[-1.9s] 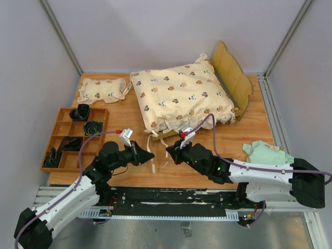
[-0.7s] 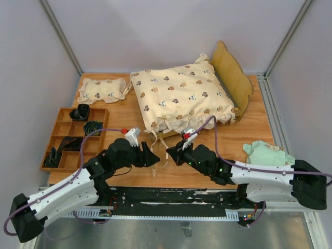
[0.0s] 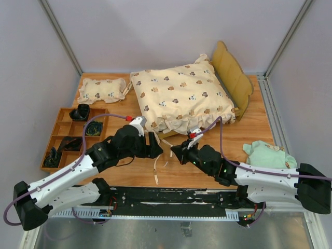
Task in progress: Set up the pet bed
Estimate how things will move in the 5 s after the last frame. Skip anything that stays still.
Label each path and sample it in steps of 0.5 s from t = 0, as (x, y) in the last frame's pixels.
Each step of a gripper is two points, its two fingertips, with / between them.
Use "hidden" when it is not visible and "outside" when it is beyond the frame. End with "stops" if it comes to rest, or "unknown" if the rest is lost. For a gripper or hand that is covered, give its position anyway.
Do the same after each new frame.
robot's left gripper: (150, 149)/(163, 150) (154, 152)/(164, 148) (162, 152)/(164, 150) (158, 147)/(158, 147) (154, 144)/(154, 144) (154, 144)/(154, 144) (154, 144)/(154, 144) (151, 144)/(151, 144) (150, 150)/(150, 150) (147, 151)/(151, 149) (147, 140)/(152, 138)
robot's right gripper: (171, 147)/(171, 147) (160, 153)/(160, 153) (157, 159)/(157, 159) (159, 170)/(160, 159) (160, 168)/(156, 162) (155, 162)/(150, 159) (152, 163)/(149, 161) (156, 164)/(156, 164) (161, 150)/(161, 149) (169, 142)/(169, 142) (173, 145)/(173, 145)

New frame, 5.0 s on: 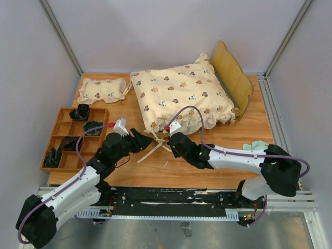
robot's left gripper: (147, 140)/(152, 138) (150, 127)/(155, 125) (151, 125)/(151, 125) (144, 127)/(152, 123) (145, 129)/(151, 125) (150, 124)/(150, 124) (151, 124)/(151, 124) (153, 125)/(153, 125) (153, 128)/(153, 128) (154, 128)/(154, 128) (151, 130)/(154, 128)
robot's right gripper: (173, 145)/(173, 145) (172, 143)/(172, 143) (175, 139)/(175, 139) (176, 137)/(176, 137) (177, 138)/(177, 138) (176, 134)/(176, 134) (175, 134)/(175, 134) (177, 139)/(177, 139) (181, 139)/(181, 139) (175, 141)/(175, 141) (160, 136)/(160, 136)

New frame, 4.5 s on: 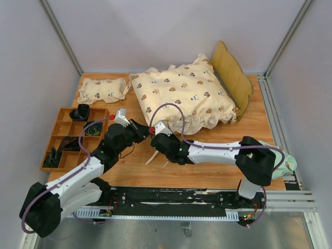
robot's left gripper: (154, 128)/(154, 128) (149, 130)/(154, 127) (136, 137)/(142, 131) (144, 145)/(148, 137) (149, 142)/(150, 139) (150, 130)/(150, 130) (150, 131)/(150, 131) (147, 128)/(147, 128) (139, 120)/(139, 120) (126, 109)/(126, 109) (117, 115)/(117, 115)
robot's right gripper: (174, 141)/(174, 141) (160, 136)/(160, 136) (157, 138)/(157, 137) (155, 138)/(156, 138) (155, 139)/(155, 138) (157, 151)/(160, 142) (152, 157)/(149, 148) (148, 150)/(148, 150) (163, 151)/(163, 151) (163, 137)/(163, 137) (166, 142)/(167, 142)

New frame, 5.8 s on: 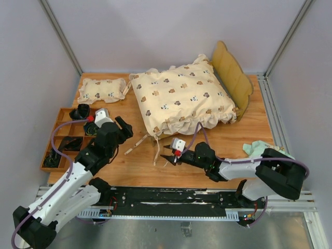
robot's left gripper: (119, 131)/(130, 125) (138, 119)/(148, 116) (143, 118)/(152, 114) (143, 120)/(151, 117) (148, 120)/(148, 120) stops
robot's right gripper: (160, 154)/(163, 147) (160, 135)/(164, 133) (159, 137)/(164, 135) (156, 134)/(161, 132) (164, 133)/(164, 133) (168, 129)/(168, 129) (173, 145)/(180, 143) (165, 133)/(168, 133) (179, 132)/(179, 132) (177, 142)/(184, 140) (159, 141)/(164, 136)

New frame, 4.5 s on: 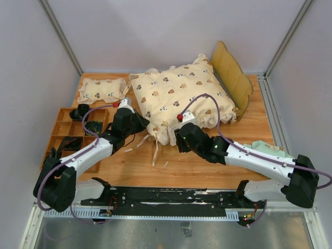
large cream patterned cushion with ruffles and ties: (182, 99) (182, 99) (182, 99) (181, 101) (181, 101) (181, 102) (180, 104) (181, 109) stops
wooden pet bed frame with scalloped headboard: (196, 95) (196, 95) (196, 95) (196, 95) (196, 96) (195, 96) (194, 100) (196, 107) stops
robot's left gripper: (148, 121)/(148, 121) (148, 121)/(148, 121) (150, 122)/(150, 122) (140, 119)/(150, 116) (141, 123)/(148, 121) (144, 120)/(147, 119) (138, 118)/(141, 117) (131, 115)/(136, 113) (124, 102)/(137, 99) (141, 115)/(157, 117) (150, 124)/(164, 130)
robot's right gripper: (177, 143)/(183, 140) (158, 140)/(164, 136) (163, 141)/(163, 141) (167, 142)/(176, 133) (227, 98)/(244, 96) (242, 88)/(258, 88) (239, 89)/(239, 89) (245, 116)/(246, 116) (239, 116)/(250, 118) (238, 130)/(250, 132) (221, 146)/(229, 146)

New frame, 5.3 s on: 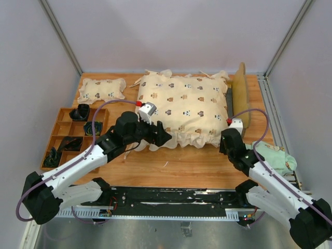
robot's left gripper: (160, 130)/(172, 136) (175, 131)/(182, 138) (191, 135)/(198, 144) (202, 133)/(204, 135) (197, 124)/(197, 124) (190, 113)/(190, 113) (196, 128)/(202, 136) (203, 137)/(211, 148) (201, 125)/(201, 125) (191, 111)/(191, 111) (189, 108)/(189, 108)
robot's right gripper: (223, 143)/(229, 143) (224, 129)/(225, 129) (214, 124)/(215, 124) (213, 124)/(213, 123) (211, 129)/(219, 128) (211, 142)/(219, 139) (214, 138)/(219, 137) (228, 132)/(237, 132) (221, 137)/(229, 136) (210, 142)/(216, 140) (209, 138)/(209, 138)

